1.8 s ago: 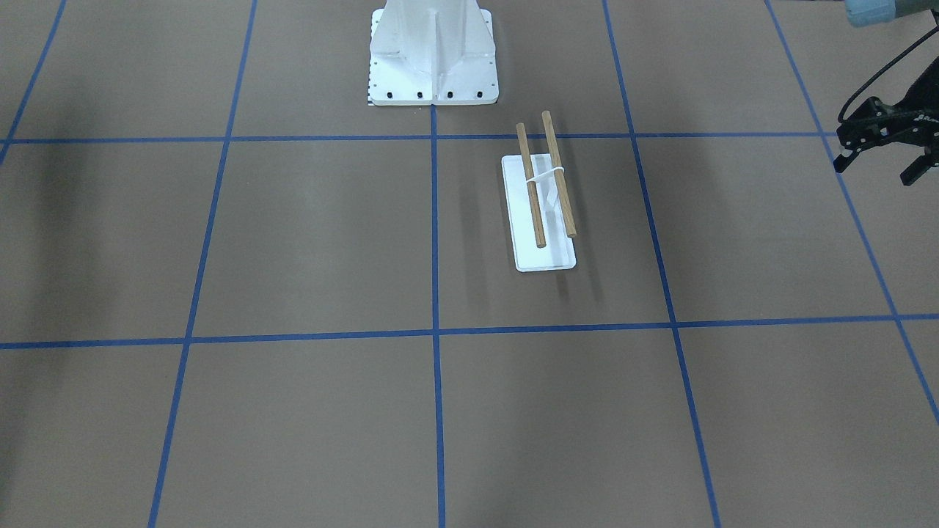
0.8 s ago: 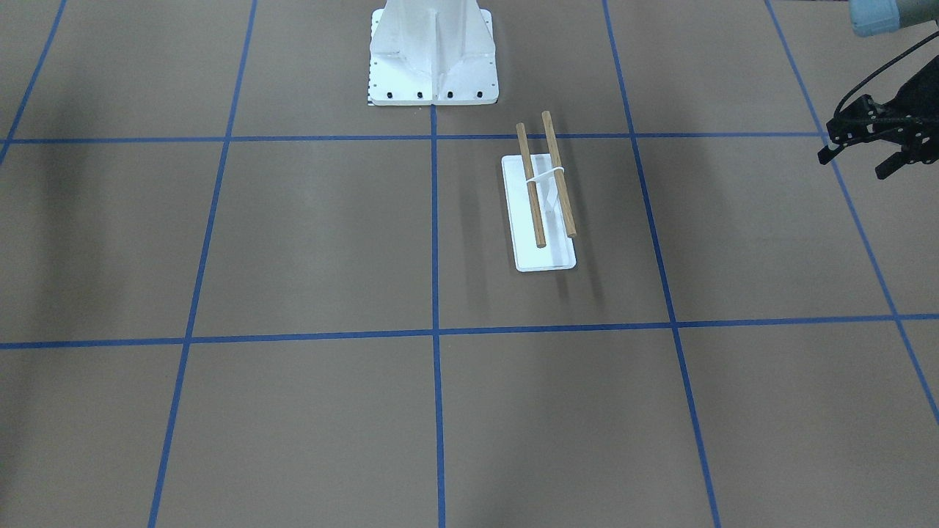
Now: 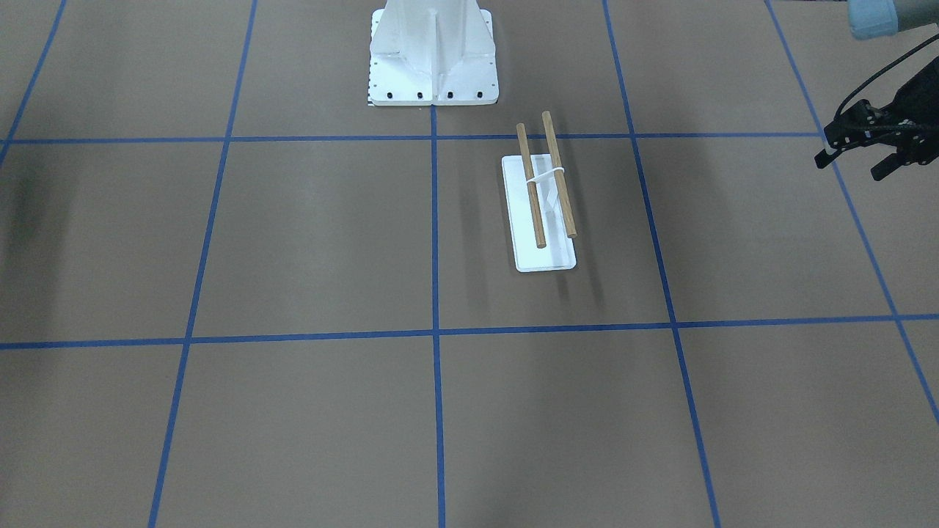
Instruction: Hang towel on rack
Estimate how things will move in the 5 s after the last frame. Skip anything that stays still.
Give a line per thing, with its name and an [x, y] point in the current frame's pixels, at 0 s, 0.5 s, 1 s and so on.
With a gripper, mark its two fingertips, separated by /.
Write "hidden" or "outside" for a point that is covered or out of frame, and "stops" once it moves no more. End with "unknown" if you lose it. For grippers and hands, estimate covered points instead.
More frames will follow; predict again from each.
blue towel with grey edging: hidden hidden hidden hidden hidden hidden [2, 331] [102, 293] [214, 251] [317, 212] [347, 209]
robot's left gripper: [871, 176]/[818, 164] [870, 176]/[818, 164] [870, 177]/[818, 165] [870, 177]/[818, 165] [870, 178]/[818, 166] [869, 179]/[816, 167] [855, 199]/[803, 191] [780, 226]/[732, 227] [662, 212]/[623, 231] [571, 196]/[549, 232] [507, 174]/[490, 215]
robot's right gripper: outside outside outside outside outside outside outside outside [167, 187]/[165, 187] [295, 188]/[293, 188] [357, 188]/[355, 188]

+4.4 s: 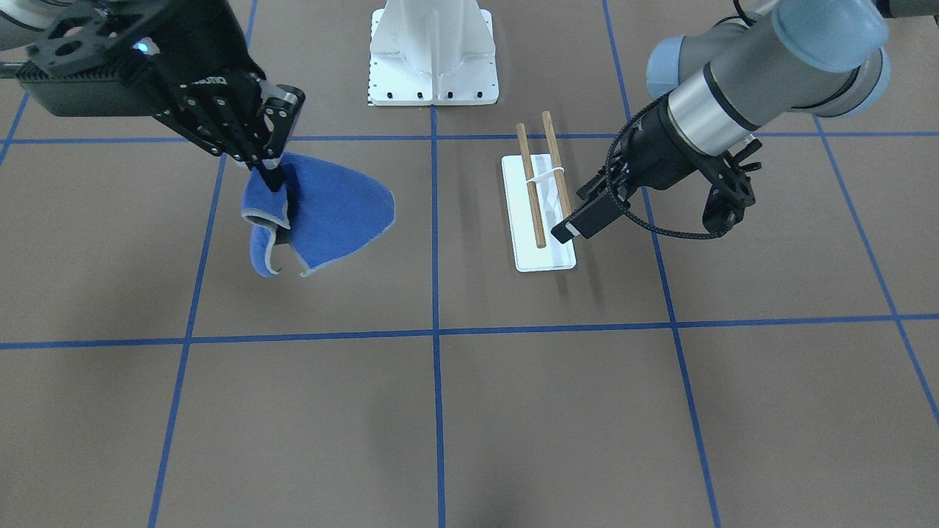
blue towel with grey edging: [314, 213] [344, 209] [374, 206] [403, 203] [406, 196] [409, 189] [412, 182] [418, 176] [461, 208] [494, 228] [512, 229]
robot's left gripper: [579, 198]/[556, 233] [512, 177]/[495, 217] [486, 163]/[467, 203] [482, 164]/[463, 203] [478, 162]/[460, 200] [474, 159]/[457, 197] [471, 159]/[456, 192] [461, 178]/[459, 182] [464, 194]/[463, 195] [477, 203]/[476, 203] [536, 200]/[535, 200]
robot's right gripper: [283, 185]/[281, 185] [353, 189]/[351, 189] [379, 179]/[376, 179] [390, 165]/[388, 165] [393, 157]/[391, 157] [400, 145]/[398, 145] [406, 137]/[404, 137] [405, 139]/[403, 139] [385, 139]/[363, 142] [325, 113]/[259, 121] [303, 124]/[236, 130]

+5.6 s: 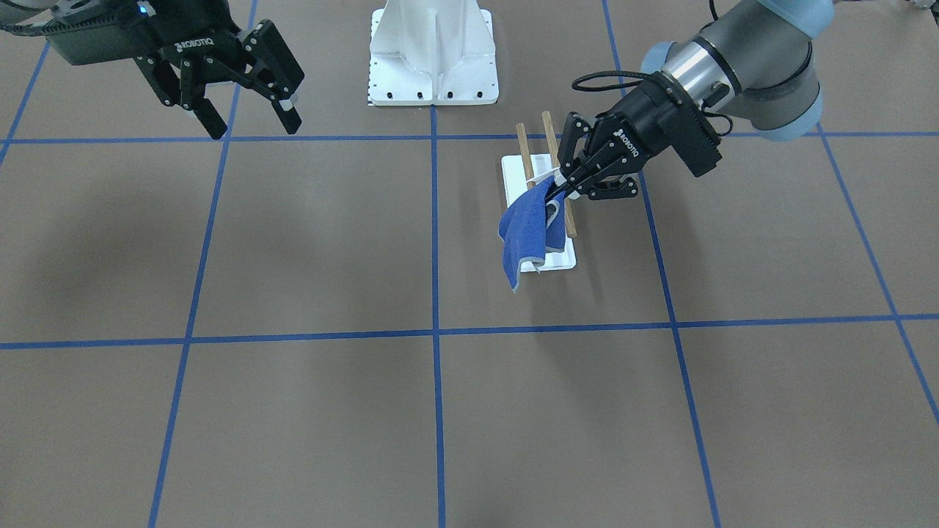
blue towel with grey edging: [531, 230] [499, 202] [467, 173] [449, 154] [483, 167] [517, 179] [540, 190] [552, 197] [563, 204] [561, 208] [554, 210]
robot's left gripper: [537, 207]/[536, 206] [497, 192]/[496, 191] [440, 137]/[439, 135] [438, 116]/[438, 115] [484, 138]/[484, 137] [531, 165]/[531, 164] [590, 193]/[590, 193] [614, 215]/[614, 215] [634, 225]/[634, 225] [646, 229]/[649, 220] [697, 258]/[690, 244]
robot's right gripper: [288, 132]/[219, 138] [280, 134]/[210, 141] [271, 140]/[203, 145] [264, 147]/[196, 150] [263, 149]/[195, 151] [261, 150]/[194, 153] [261, 149]/[194, 152] [258, 152]/[190, 154] [255, 155]/[187, 156] [246, 158]/[178, 158] [179, 180]/[108, 176]

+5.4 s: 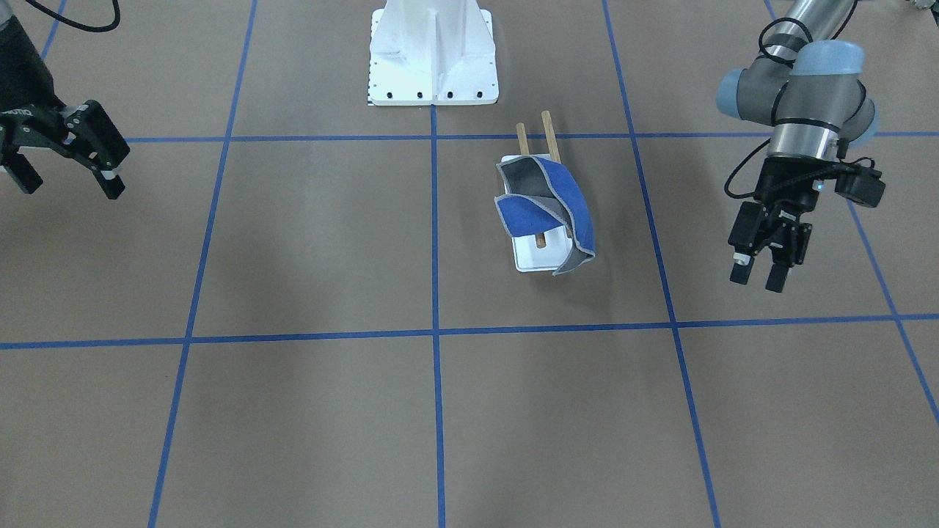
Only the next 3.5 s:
robot's left gripper: [781, 295]/[745, 288] [935, 324]/[863, 324] outside outside outside/[932, 218] stops
robot's right gripper: [115, 194]/[40, 189] [42, 211]/outside outside outside outside outside outside outside

